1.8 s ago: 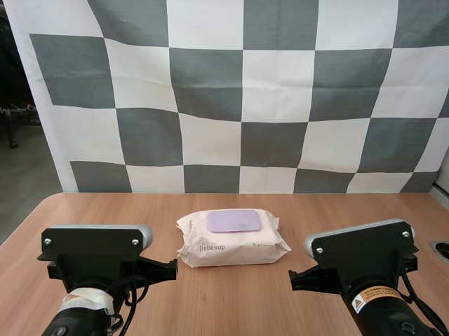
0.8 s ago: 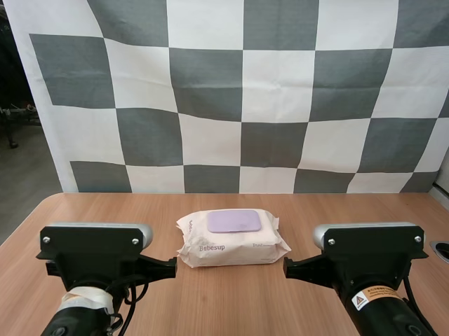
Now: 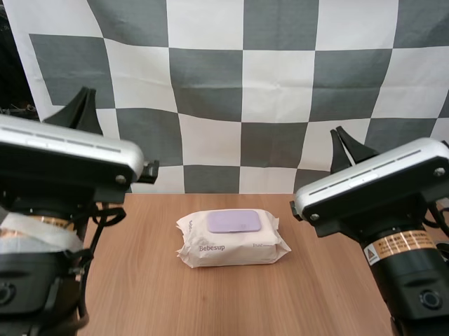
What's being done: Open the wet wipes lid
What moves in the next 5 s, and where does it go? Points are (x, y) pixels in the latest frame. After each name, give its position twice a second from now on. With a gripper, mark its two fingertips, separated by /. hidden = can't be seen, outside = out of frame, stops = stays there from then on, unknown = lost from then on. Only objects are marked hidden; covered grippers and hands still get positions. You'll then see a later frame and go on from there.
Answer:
robot's left gripper: (90, 107)/(90, 107) (111, 157)/(111, 157) (127, 195)/(127, 195) (166, 209)/(166, 209) (174, 220)/(174, 220) (175, 205)/(175, 205) (169, 203)/(169, 203) (169, 212)/(169, 212) (195, 252)/(210, 260) stops
robot's right gripper: (341, 135)/(341, 135) (314, 152)/(314, 152) (271, 183)/(271, 183) (254, 184)/(254, 184) (259, 189)/(259, 189) (259, 189)/(259, 189) (257, 192)/(257, 192) (248, 206)/(248, 206) (239, 221)/(243, 206) (243, 224)/(247, 208) (243, 224)/(247, 208)

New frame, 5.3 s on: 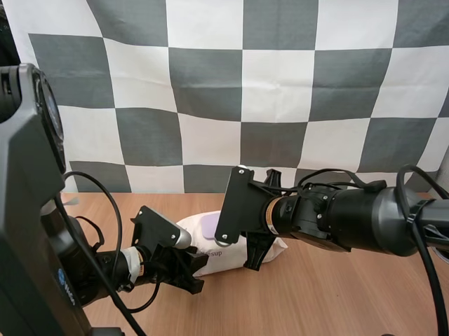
robot's left gripper: (196, 254)/(207, 262) (201, 254)/(202, 254) (201, 254)/(202, 254) (201, 256)/(202, 256) (201, 256)/(202, 257) (201, 256)/(202, 257) (202, 257)/(203, 258) stops
robot's right gripper: (243, 224)/(247, 208) (238, 230)/(240, 214) (235, 240)/(236, 223) (229, 243)/(229, 227) (233, 237)/(234, 223) (229, 231)/(230, 226) (225, 219)/(226, 214) (221, 207)/(221, 206) (217, 197)/(217, 196) (227, 199)/(227, 199) (229, 199)/(229, 199)

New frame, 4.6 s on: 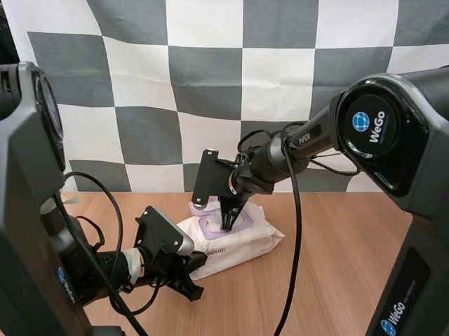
robot's left gripper: (204, 261)/(204, 261) (198, 245)/(206, 252) (143, 155)/(144, 156) (132, 148)/(132, 148) (91, 198)/(91, 198) (75, 235)/(76, 235) (108, 238)/(108, 238) (129, 242)/(129, 242) (136, 238)/(137, 238) stops
robot's right gripper: (227, 199)/(227, 199) (231, 197)/(231, 197) (258, 133)/(258, 133) (315, 105)/(315, 105) (341, 118)/(341, 118) (352, 167)/(353, 167) (334, 225)/(334, 225) (332, 237)/(332, 237) (331, 233)/(331, 233) (343, 240)/(343, 240) (321, 239)/(321, 239)

